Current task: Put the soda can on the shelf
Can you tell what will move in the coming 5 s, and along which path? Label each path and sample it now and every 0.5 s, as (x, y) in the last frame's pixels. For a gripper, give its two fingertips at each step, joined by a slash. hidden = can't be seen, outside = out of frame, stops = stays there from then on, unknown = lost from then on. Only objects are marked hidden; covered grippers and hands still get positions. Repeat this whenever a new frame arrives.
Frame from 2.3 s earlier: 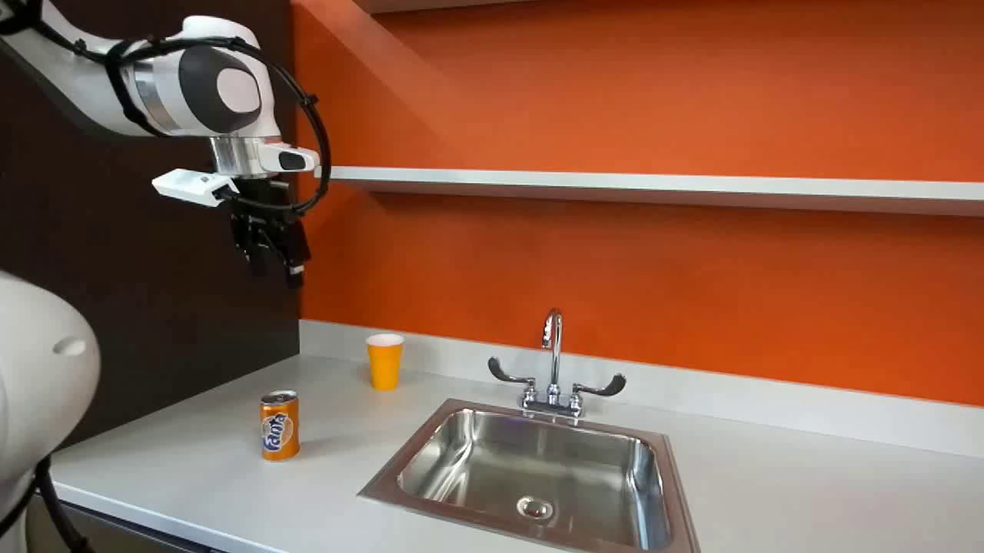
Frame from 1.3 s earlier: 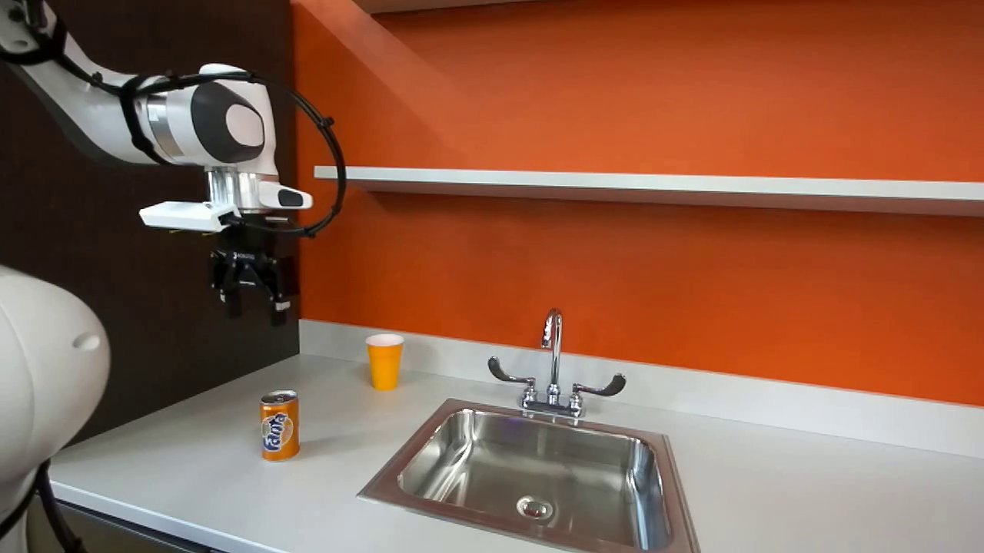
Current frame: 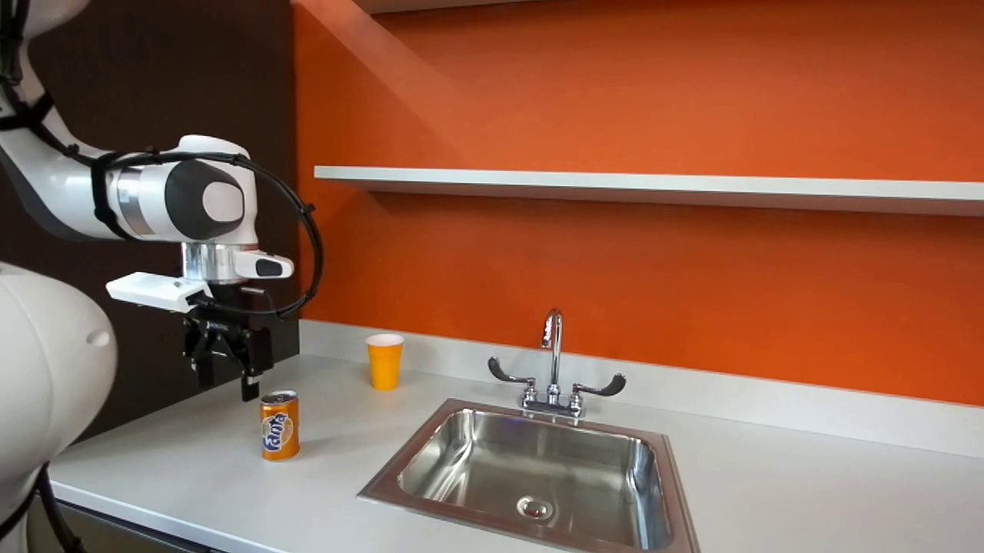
gripper: (253, 397)/(208, 387) (253, 419)/(206, 411) (252, 437)/(205, 427) (261, 440)/(216, 429) (273, 432)/(232, 420) (280, 426)/(242, 413) (284, 422)/(248, 408) (290, 419)/(256, 405) (296, 420)/(263, 406) (295, 422)/(274, 412) (297, 417)/(277, 406)

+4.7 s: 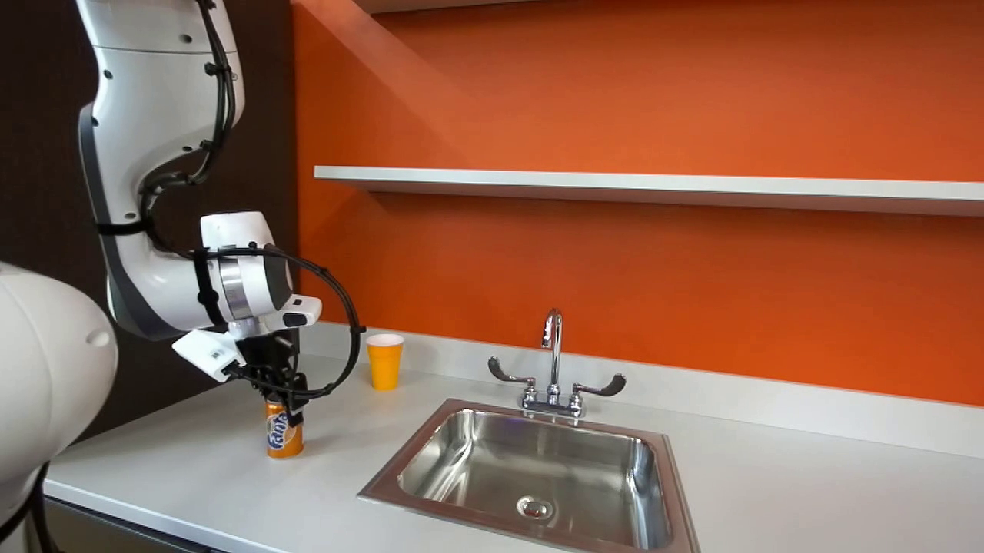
orange Fanta soda can: (284, 422) (282, 407) (277, 363) (278, 292) (288, 216) (302, 162) (324, 126) (355, 113) (365, 115) (373, 118) (383, 122)
gripper: (296, 421)/(276, 411) (296, 409)/(276, 398) (288, 364)/(271, 353) (289, 288)/(272, 279) (298, 211)/(281, 202) (313, 156)/(294, 148) (337, 117)/(315, 115) (368, 103)/(346, 105) (380, 110)/(358, 111) (387, 111)/(366, 112) (397, 115)/(375, 116)

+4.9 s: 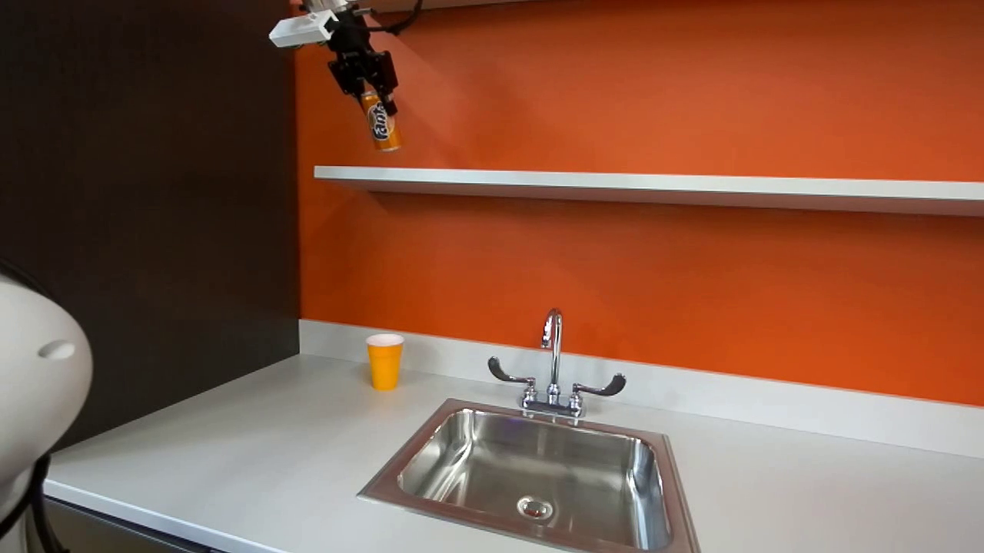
orange Fanta soda can: (380, 120) (391, 126) (400, 135) (405, 142) (413, 145) (422, 148) stops
gripper: (394, 113)/(372, 114) (404, 121)/(384, 121) (413, 131)/(393, 131) (417, 138)/(398, 139) (420, 139)/(401, 140) (428, 135)/(400, 137) (426, 132)/(399, 133) (418, 125)/(390, 127) (380, 126)/(348, 125) (356, 142)/(319, 142) (345, 180)/(304, 181)

